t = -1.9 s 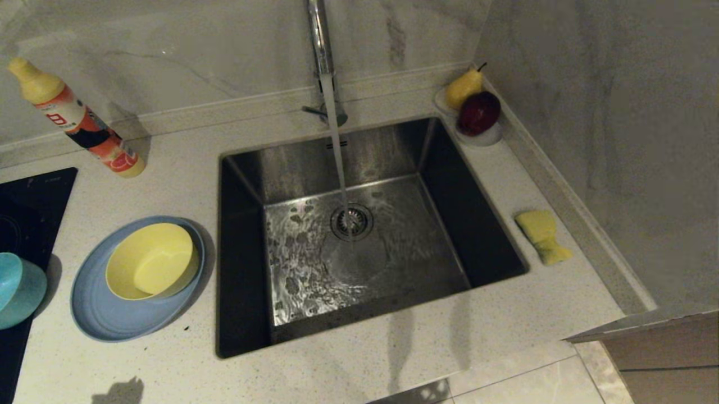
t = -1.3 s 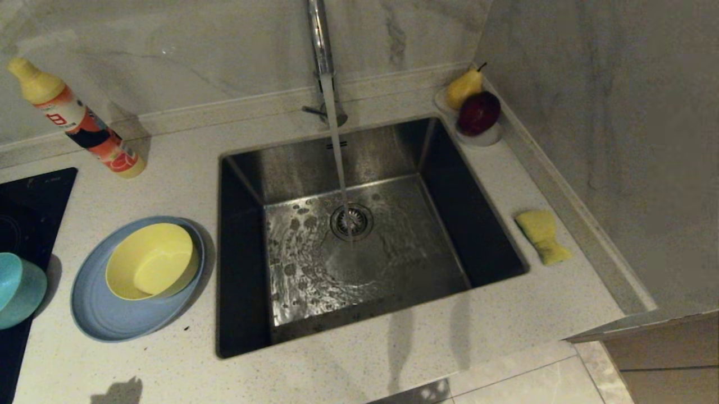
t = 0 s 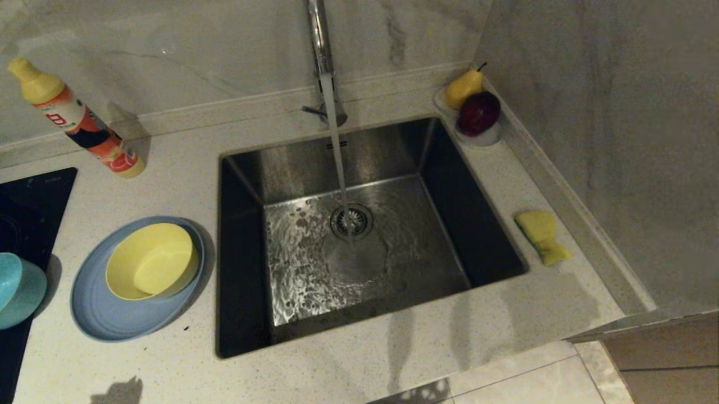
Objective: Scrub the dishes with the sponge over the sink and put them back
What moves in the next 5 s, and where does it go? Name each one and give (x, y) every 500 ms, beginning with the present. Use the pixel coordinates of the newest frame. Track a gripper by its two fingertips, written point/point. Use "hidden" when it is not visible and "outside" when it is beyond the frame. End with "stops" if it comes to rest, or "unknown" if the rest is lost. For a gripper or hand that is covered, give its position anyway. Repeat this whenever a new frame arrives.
robot's right gripper: outside (649, 301)/(676, 291) (587, 303)/(629, 287) (554, 299)/(598, 280) (533, 294)/(577, 274) (519, 284)/(563, 265) (528, 276)/(572, 254) (529, 267)/(572, 242) (526, 263)/(567, 238) (524, 260)/(563, 237) (539, 254)/(545, 250)

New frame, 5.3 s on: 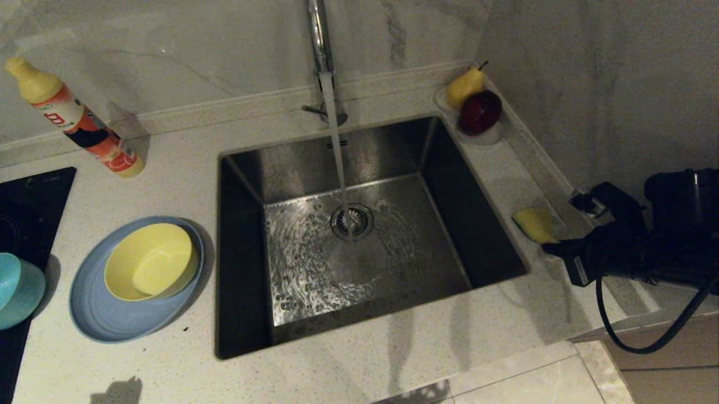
yellow and green sponge: (544, 232) (548, 229) (548, 241) (544, 272) (514, 277) (485, 283) (466, 287) (474, 288) (471, 293) (464, 290) (459, 287)
robot's left gripper: outside outside outside outside outside outside outside outside outside outside outside/(13, 180)
robot's right gripper: (541, 251)/(542, 251) (552, 246)/(553, 245) (558, 271)/(558, 270) (550, 307)/(551, 306) (507, 316)/(508, 315) (481, 323)/(482, 322) (463, 322)/(465, 321) (480, 317)/(481, 316) (477, 325)/(478, 324) (467, 324)/(469, 324) (462, 313)/(463, 313)

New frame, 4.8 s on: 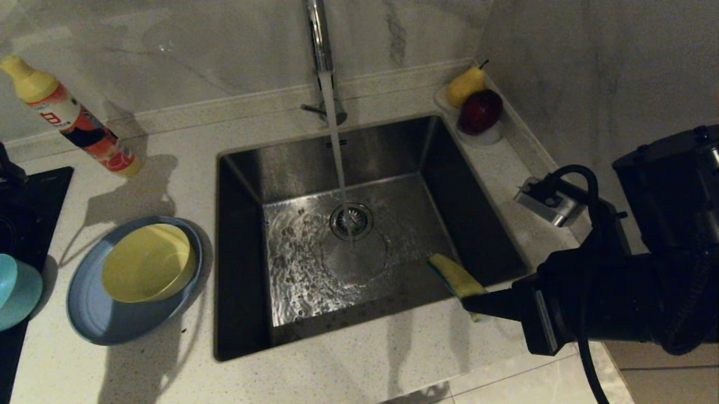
teal bowl: (8, 291) (8, 291) (8, 291) (8, 291) (8, 291) (8, 291) (8, 291) (0, 297) (0, 265) (0, 173) (68, 149)
robot's left gripper: outside/(16, 173) outside outside outside outside outside outside outside outside outside (38, 158)/(40, 156)

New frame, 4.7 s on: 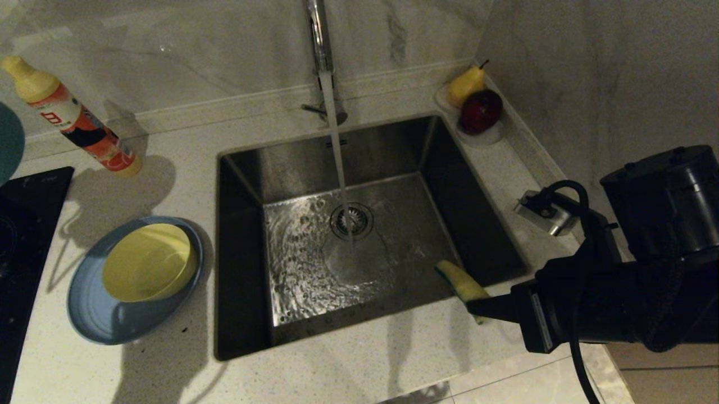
yellow and green sponge: (464, 291) (461, 283) (459, 276) (456, 269) (458, 268) (460, 268) (463, 270) (467, 273) (467, 277) (463, 279) (459, 280)
teal bowl: (0, 143) (102, 152) (203, 162) (299, 171) (318, 176) (324, 179) (316, 180) (294, 171) (267, 146) (244, 116) (232, 96)
robot's left gripper: outside (89, 163)/(91, 162) (218, 182)/(219, 181) (275, 187)/(277, 186) (301, 192)/(302, 191) (305, 195)/(306, 194) (301, 197)/(303, 196) (267, 185)/(269, 184) (236, 155)/(238, 155) (216, 119)/(218, 118) (203, 94)/(205, 94)
robot's right gripper: (467, 317)/(468, 317) (464, 309)/(465, 308) (454, 292)/(455, 292) (457, 294)/(458, 294) (461, 291)/(462, 291) (460, 292)/(461, 291) (464, 290)/(465, 290) (468, 295)/(470, 295) (468, 299)/(469, 298) (463, 301)/(464, 301) (458, 303)/(459, 302)

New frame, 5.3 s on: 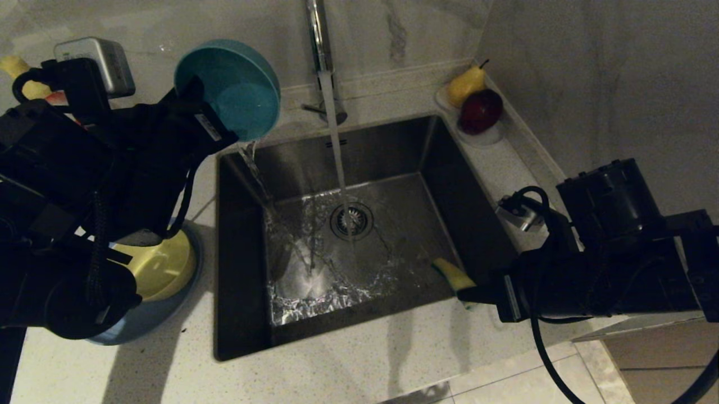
yellow and green sponge: (456, 283) (458, 279) (467, 271) (474, 262) (459, 235) (398, 233) (357, 238) (353, 237) (362, 227) (360, 223) (358, 222)
teal bowl: (228, 92) (233, 99) (257, 153) (282, 205) (301, 204) (313, 205) (322, 210) (329, 217) (331, 226) (337, 236) (338, 236)
robot's left gripper: (194, 85)/(196, 85) (197, 90)/(199, 90) (230, 136)/(232, 136) (257, 203)/(259, 203) (276, 203)/(278, 203) (286, 198)/(288, 198) (289, 201)/(291, 201) (300, 210)/(302, 210) (300, 214)/(302, 214) (307, 222)/(309, 223) (308, 222)/(310, 222)
robot's right gripper: (457, 304)/(458, 303) (458, 301)/(459, 300) (462, 299)/(463, 298) (487, 290)/(488, 290) (491, 255)/(491, 256) (390, 256)/(391, 257) (344, 253)/(346, 254) (348, 246)/(350, 247) (356, 231)/(357, 232) (348, 220)/(349, 221) (339, 219)/(340, 220)

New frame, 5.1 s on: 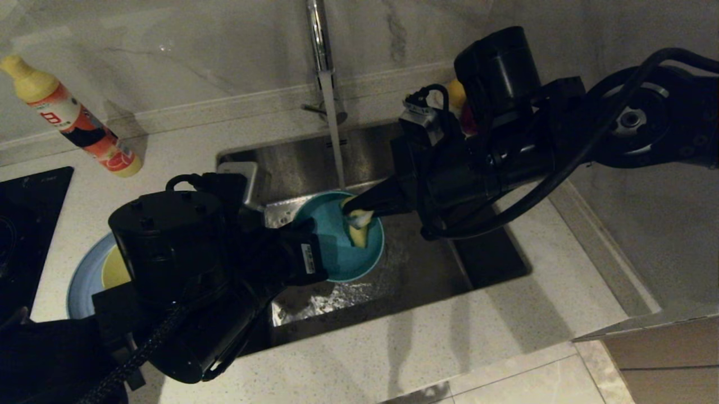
yellow and green sponge: (357, 222) (346, 222) (348, 217) (359, 213) (358, 209) (352, 215) (347, 224) (349, 226) (358, 212) (359, 208) (383, 184)
teal bowl: (338, 236) (338, 227) (337, 220) (336, 217) (335, 221) (338, 231) (337, 221) (331, 214) (332, 222) (330, 227) (320, 213)
robot's left gripper: (308, 223)/(310, 223) (307, 212)/(309, 212) (304, 204)/(306, 204) (304, 204)/(306, 204) (305, 214)/(307, 214) (308, 219)/(310, 219) (305, 203)/(307, 203) (301, 201)/(302, 201) (301, 207)/(303, 207) (300, 214)/(302, 214) (289, 200)/(291, 200)
robot's right gripper: (338, 219)/(339, 220) (329, 232)/(330, 232) (335, 227)/(337, 228) (351, 219)/(352, 220) (353, 193)/(354, 194) (340, 203)/(341, 204) (336, 230)/(337, 231) (341, 240)/(342, 241) (348, 214)/(349, 215) (358, 198)/(359, 199) (371, 186)/(372, 187)

